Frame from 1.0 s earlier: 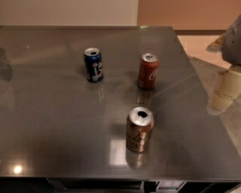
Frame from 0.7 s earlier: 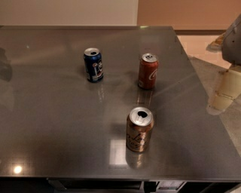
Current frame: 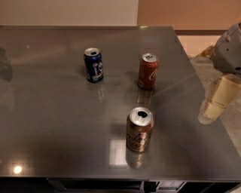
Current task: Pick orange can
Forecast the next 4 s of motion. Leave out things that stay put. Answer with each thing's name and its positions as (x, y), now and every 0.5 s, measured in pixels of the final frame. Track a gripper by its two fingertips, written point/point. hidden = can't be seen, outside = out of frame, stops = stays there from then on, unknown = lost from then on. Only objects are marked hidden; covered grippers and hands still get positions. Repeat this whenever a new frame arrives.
orange LaCroix can: (140, 130) (140, 130) (140, 130) (140, 130) (140, 130) (140, 128) (140, 123) (141, 118) (138, 101)
robot gripper: (191, 60)/(203, 121) (174, 76)/(189, 139) (159, 89)/(175, 155) (149, 94)/(164, 157) (139, 100)/(153, 159) (132, 104)/(144, 156) (131, 103)/(141, 143) (130, 101)/(138, 130) (127, 83)/(135, 110)

